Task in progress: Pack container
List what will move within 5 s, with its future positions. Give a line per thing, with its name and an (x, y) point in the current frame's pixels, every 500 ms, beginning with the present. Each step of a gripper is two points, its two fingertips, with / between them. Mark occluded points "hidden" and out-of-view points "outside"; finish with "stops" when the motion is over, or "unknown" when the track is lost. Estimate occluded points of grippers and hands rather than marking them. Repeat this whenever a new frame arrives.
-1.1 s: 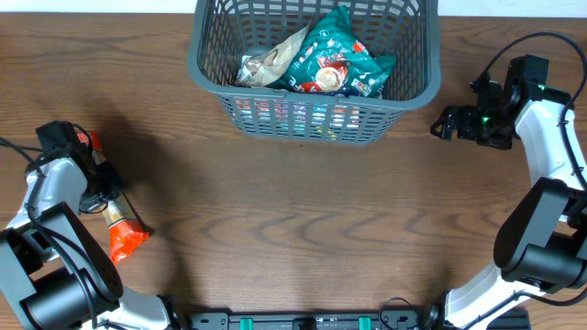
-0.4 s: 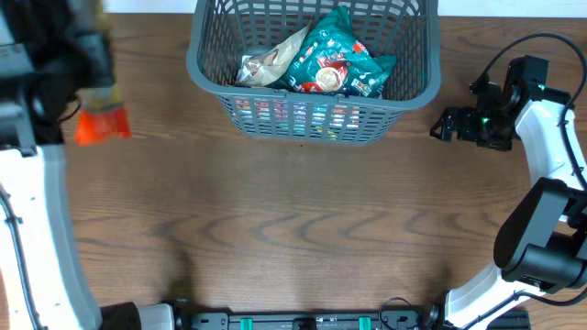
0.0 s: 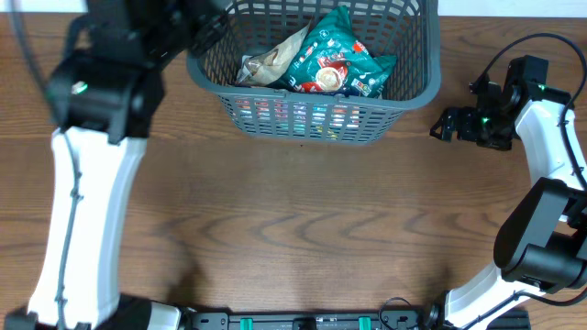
orange spaghetti packet: hidden hidden (311, 48) (310, 61) stops
left gripper: (197, 5)/(223, 26) (269, 9)/(286, 27) (299, 20)/(312, 52) (259, 6)/(282, 39) (147, 55)/(214, 71) (50, 108)/(155, 108) (83, 160)/(173, 160) (95, 175)/(179, 175) (98, 175)/(181, 175) stops
right gripper: (430, 132)/(437, 125) (429, 133)/(436, 126) (431, 126)/(438, 118) (440, 107)/(446, 97) (482, 67)/(517, 63) (514, 41)/(578, 41) (471, 106)/(549, 106) (451, 148)/(531, 148) (440, 181)/(517, 181) (432, 199)/(507, 198) (420, 196)/(490, 192)

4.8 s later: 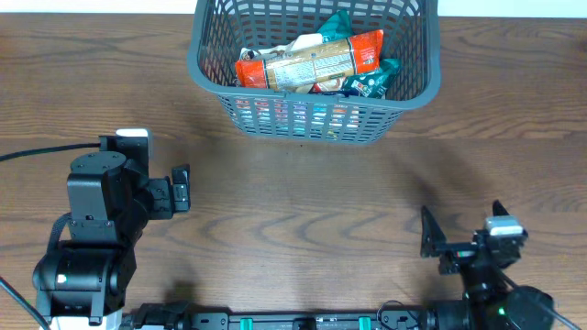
left gripper: (101, 176)/(182, 176) (101, 176)/(182, 176) (101, 176)/(182, 176) (100, 175)/(181, 175) (98, 170)/(180, 169) (111, 168)/(186, 167) (128, 174)/(193, 173) (129, 182)/(193, 178) stops
right gripper: (425, 206)/(497, 201) (412, 176)/(477, 175) (414, 179)/(478, 182) stops

